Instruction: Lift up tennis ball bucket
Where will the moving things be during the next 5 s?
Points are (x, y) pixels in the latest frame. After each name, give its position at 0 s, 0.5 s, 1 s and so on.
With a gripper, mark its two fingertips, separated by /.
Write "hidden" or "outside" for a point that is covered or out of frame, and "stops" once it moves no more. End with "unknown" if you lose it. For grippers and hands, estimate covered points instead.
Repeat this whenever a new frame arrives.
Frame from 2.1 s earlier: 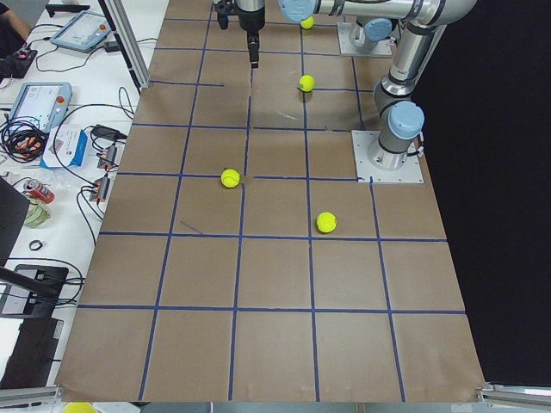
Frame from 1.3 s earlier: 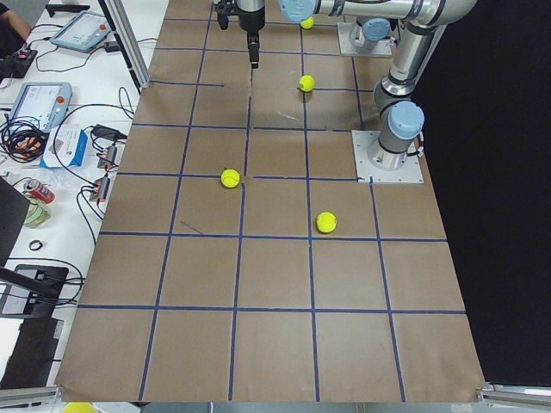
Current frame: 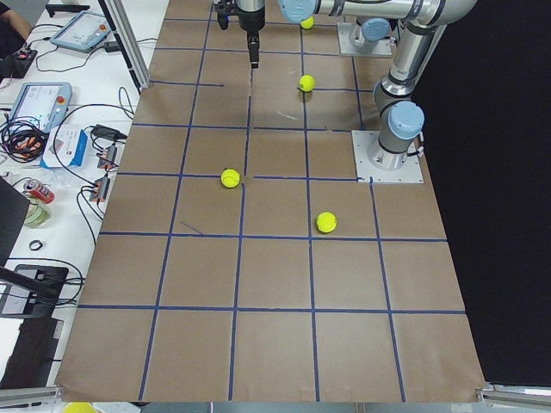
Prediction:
robot's right gripper: outside outside outside outside (229, 0)/outside (235, 6)/outside (234, 4)/outside (224, 18)/(218, 12) (225, 55)/(214, 50) (242, 78)/(226, 75) (249, 88)/(235, 86)

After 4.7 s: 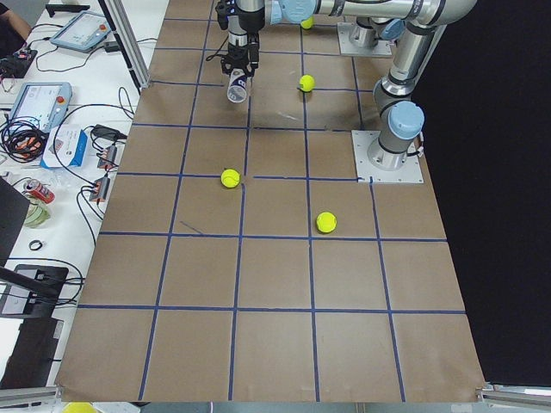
white and blue tennis ball can: (238, 83) (241, 89) (245, 94) (247, 97) hidden hidden hidden (247, 97) (247, 95) (245, 90) (240, 75)
robot's left gripper: (255, 68)/(254, 49) (255, 69)/(254, 50) (255, 69)/(254, 50) (255, 74)/(252, 54) (253, 92)/(249, 69) (243, 109)/(240, 86) (241, 115)/(242, 92) (248, 115)/(247, 93) (249, 110)/(248, 92) (247, 97)/(246, 91) (238, 68)/(238, 66)
robot's right gripper: (246, 84)/(233, 83) (255, 92)/(239, 90) (256, 91)/(236, 86) (236, 40)/(218, 30) outside outside outside stops

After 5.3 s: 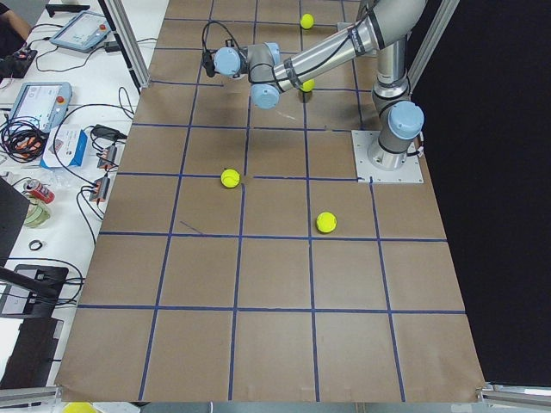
white and blue tennis ball can: (236, 65) (225, 69) (213, 72) (213, 77) stops
robot's left gripper: (230, 52)/(230, 50) (216, 48)/(216, 47) (216, 54)/(216, 53) (215, 60)/(216, 60) (218, 66)/(218, 64) (218, 68)/(222, 61) (215, 58)/(221, 46) (231, 57)/(236, 41) (258, 68)/(258, 51) (258, 79)/(258, 61) (258, 80)/(258, 63)

